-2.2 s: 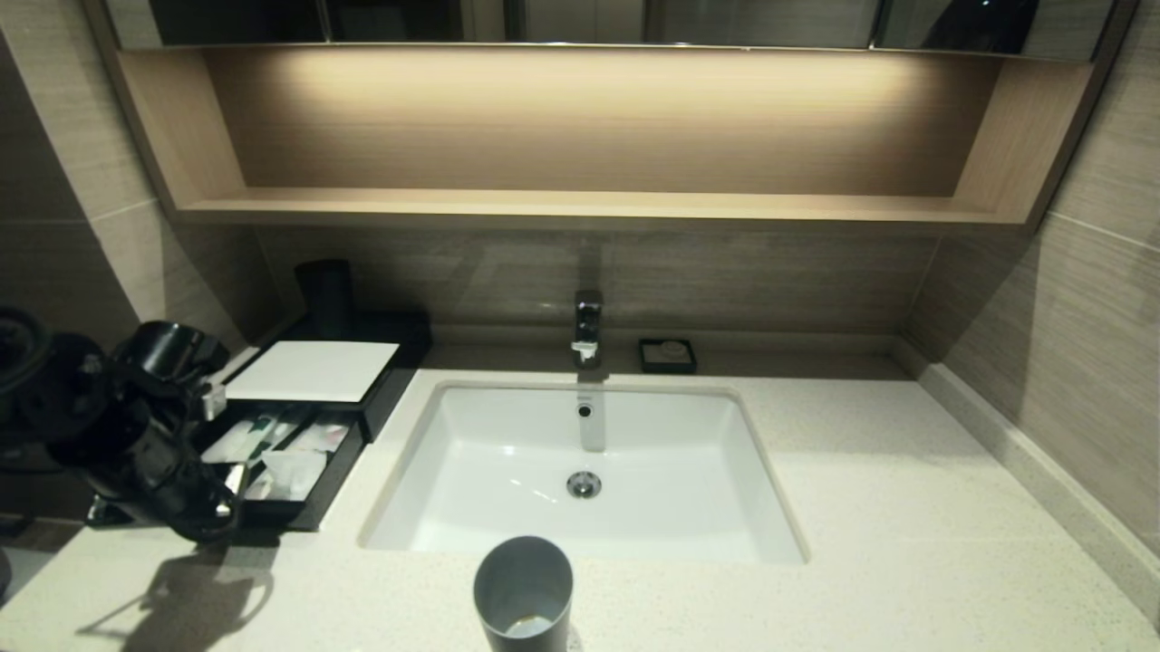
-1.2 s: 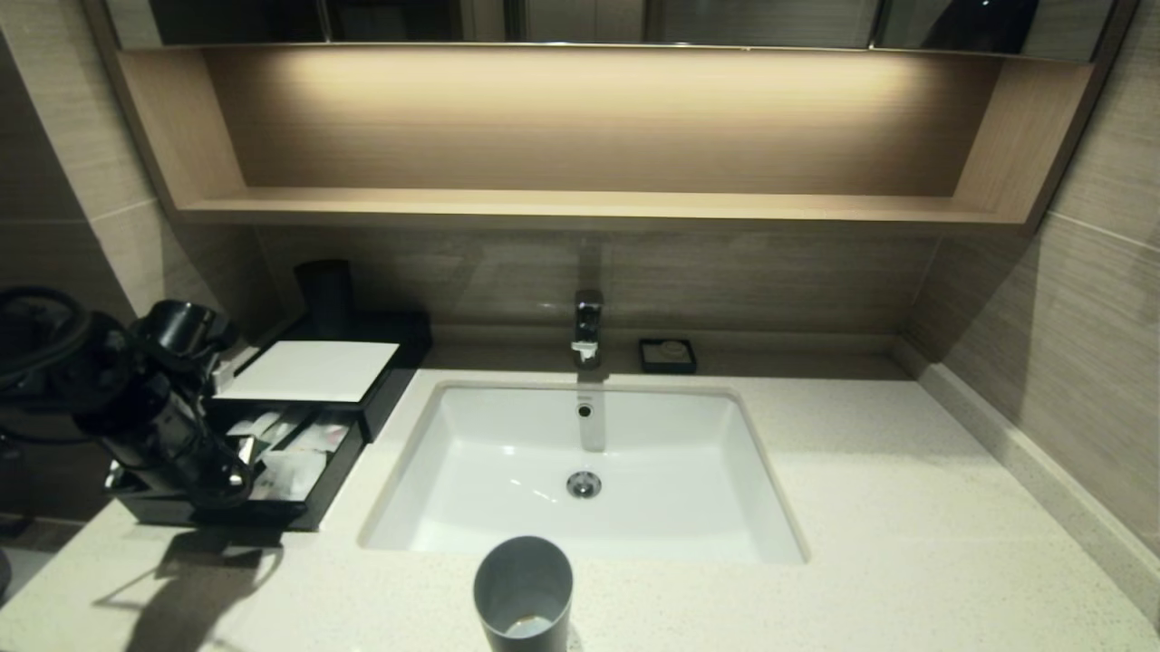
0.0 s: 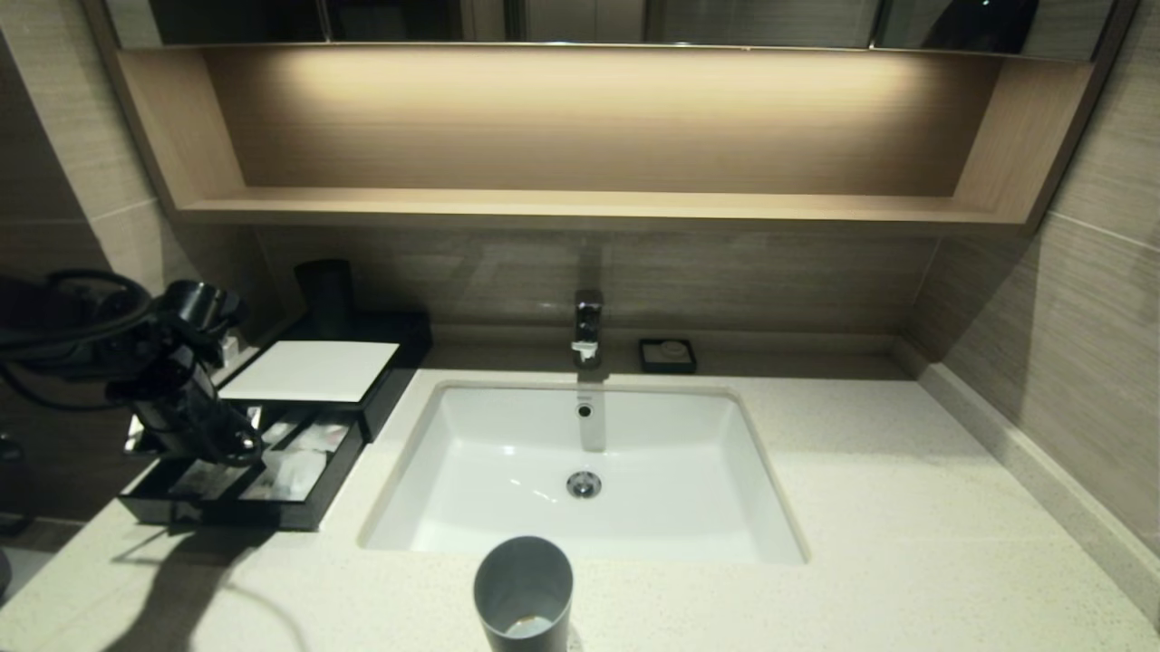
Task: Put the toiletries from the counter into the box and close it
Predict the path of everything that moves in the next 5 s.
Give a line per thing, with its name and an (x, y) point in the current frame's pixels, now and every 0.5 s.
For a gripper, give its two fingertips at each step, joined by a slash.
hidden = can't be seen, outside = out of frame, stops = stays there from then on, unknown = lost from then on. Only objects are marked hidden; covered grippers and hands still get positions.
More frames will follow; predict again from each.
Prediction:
robot's left gripper: (216, 459)/(218, 459) (209, 467)/(212, 467) (189, 453)/(191, 453) (177, 395)/(180, 395) (181, 383)/(184, 383) (232, 410)/(235, 410) (205, 448)/(277, 446) (136, 499)/(249, 488) (191, 497)/(299, 484) (232, 499)/(323, 513) (282, 544)/(349, 606)

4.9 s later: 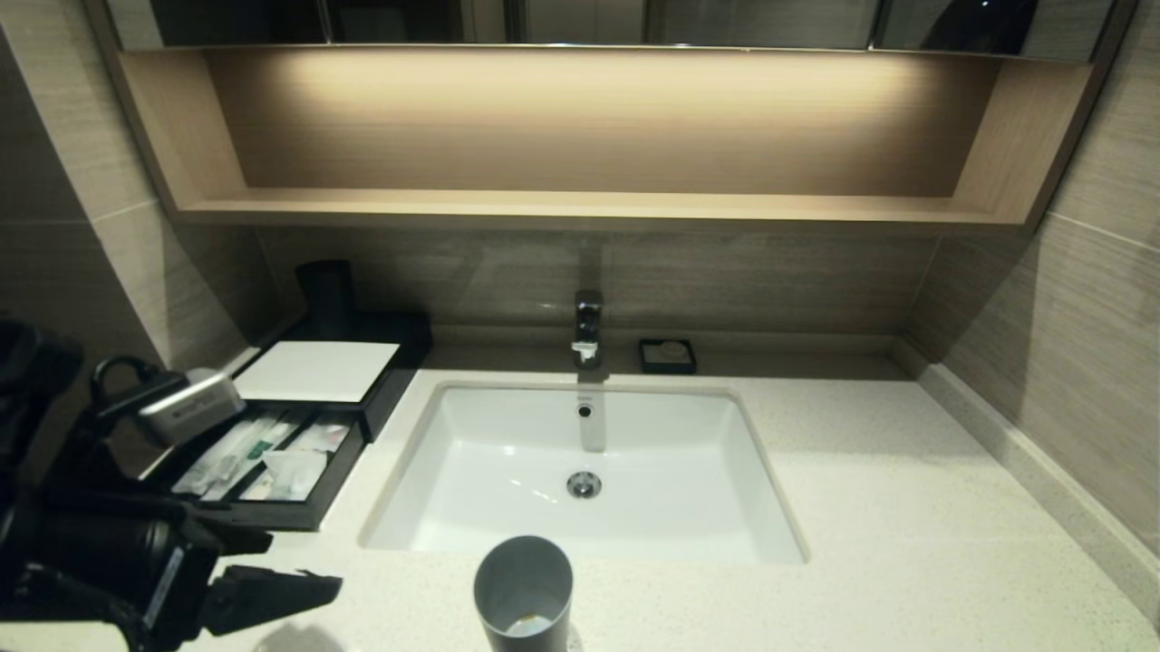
robot's left gripper: (265, 537)/(337, 586) (331, 552)/(386, 638) (373, 583)/outside (398, 577)/outside (416, 572)/outside (432, 558)/outside (377, 540)/(454, 631) (383, 543)/(492, 577) (387, 540)/(506, 560) (395, 550)/(514, 568) (393, 561)/(510, 584)

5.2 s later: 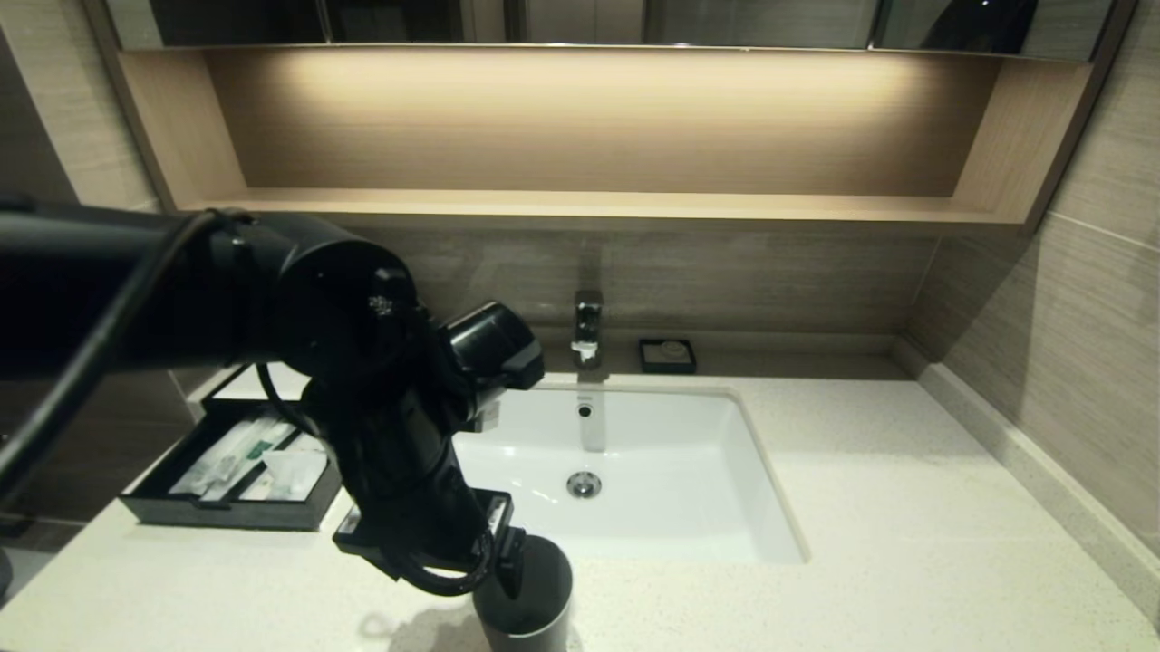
gray cup: (524, 601) (522, 601) (505, 606) (484, 583) (447, 553) (363, 523) (289, 526) (257, 535) (300, 520) (318, 520) (319, 529)
robot's left gripper: (397, 565)/(512, 589) (427, 581)/(482, 594) (455, 587)/(458, 588) (442, 568)/(445, 569) (406, 519)/(409, 520) (307, 503)/(311, 503) (232, 508)/(236, 507) (191, 535)/(195, 535) (248, 509)/(251, 509) (270, 505)/(273, 504) (256, 518)/(259, 517)

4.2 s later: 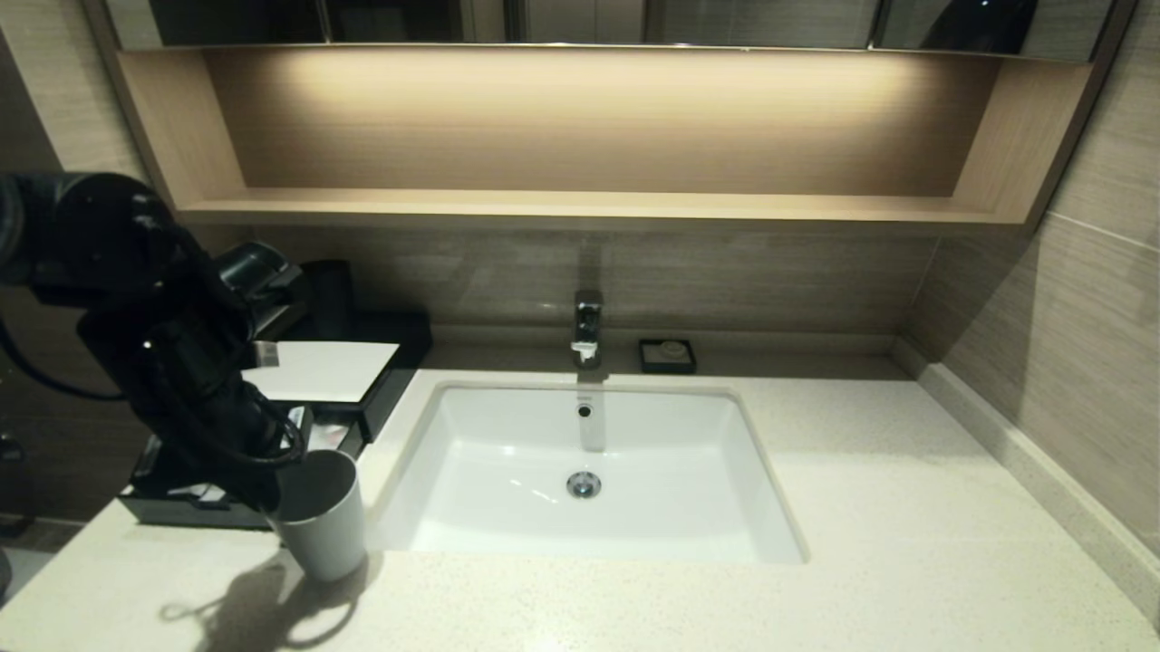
gray cup: (317, 514) (318, 524) (320, 533) (321, 542) (323, 551) (321, 554) stops
robot's left gripper: (264, 505)/(268, 504) (265, 510)/(268, 509) (258, 524)/(261, 523) (265, 533)/(268, 532) (269, 541)/(272, 540) (267, 542)/(270, 542) (265, 550)/(269, 549) (238, 556)/(296, 541) (210, 535)/(310, 510) (251, 510)/(344, 499) (287, 479)/(366, 487)

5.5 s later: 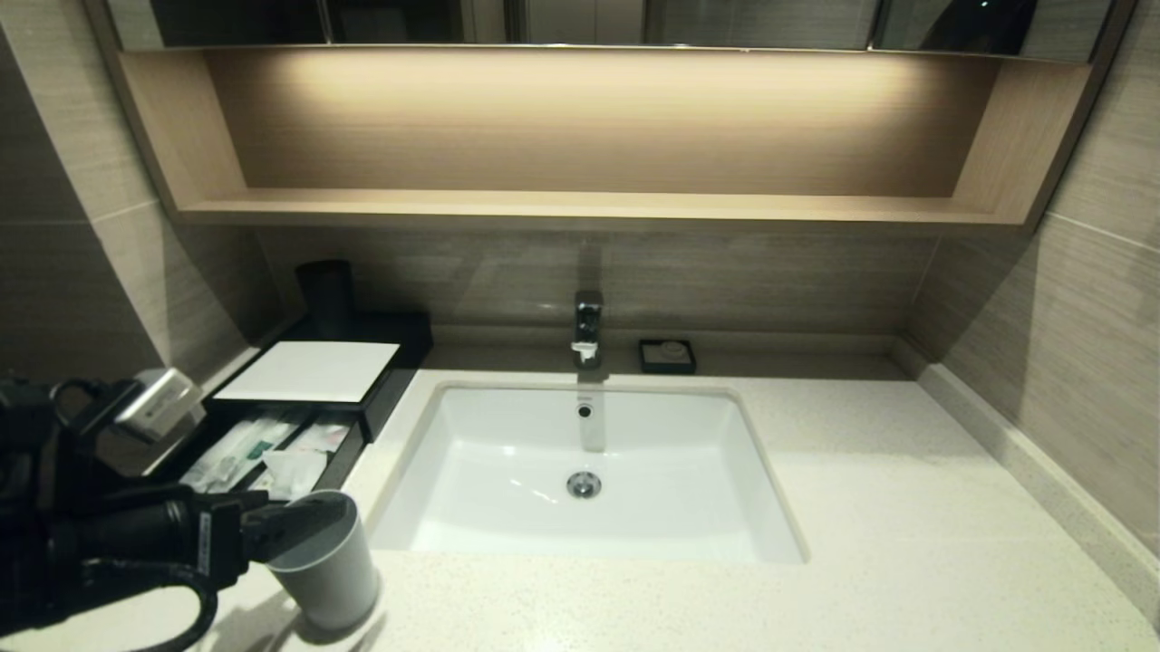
robot's left gripper: (260, 495)/(344, 507) (241, 536)/(327, 556) (236, 556)/(322, 580) (239, 578)/(325, 603) (250, 584)/(334, 608) (261, 602)/(344, 625) (273, 605)/(353, 635) (282, 589)/(360, 617) (290, 585)/(367, 612) (296, 578)/(372, 604) (305, 571)/(379, 599)

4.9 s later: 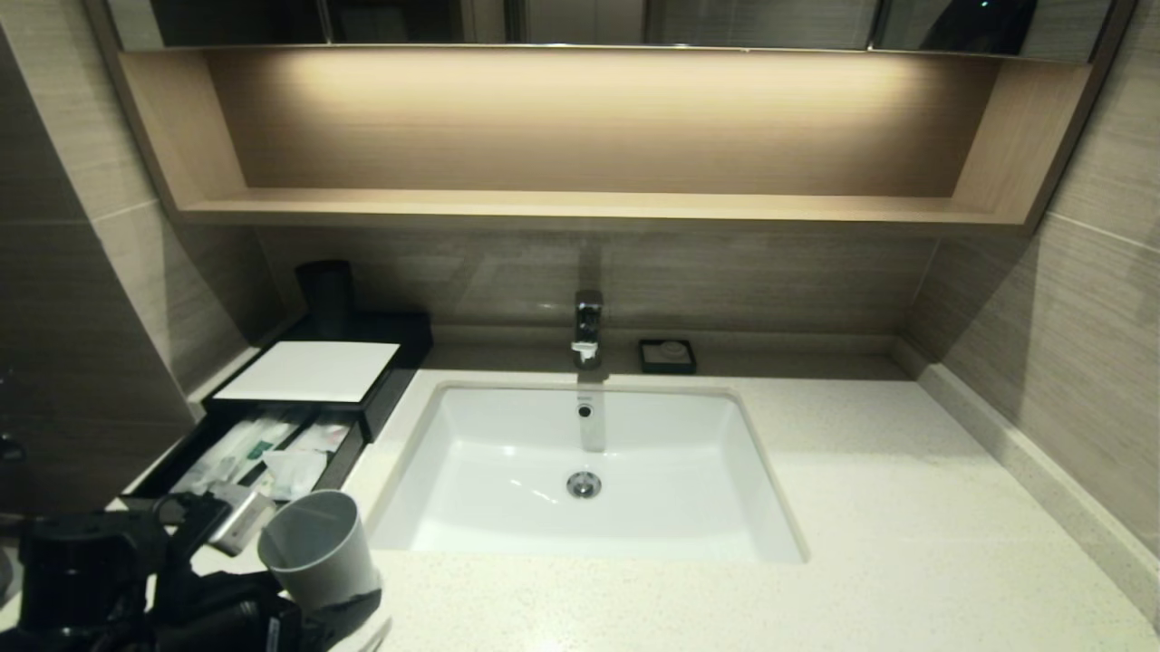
gray cup: (319, 560) (319, 560) (320, 559) (322, 558) (321, 554) (318, 547) (307, 521) (292, 470) (278, 408) (271, 360) (272, 328)
robot's left gripper: (304, 573)/(379, 600) (307, 564)/(381, 592) (314, 555)/(387, 583) (318, 562)/(391, 590) (321, 563)/(387, 589) (329, 562)/(375, 579) (322, 541)/(369, 559) (295, 483)/(349, 493) (276, 435)/(334, 439) (253, 383)/(313, 384) (261, 356)/(318, 355)

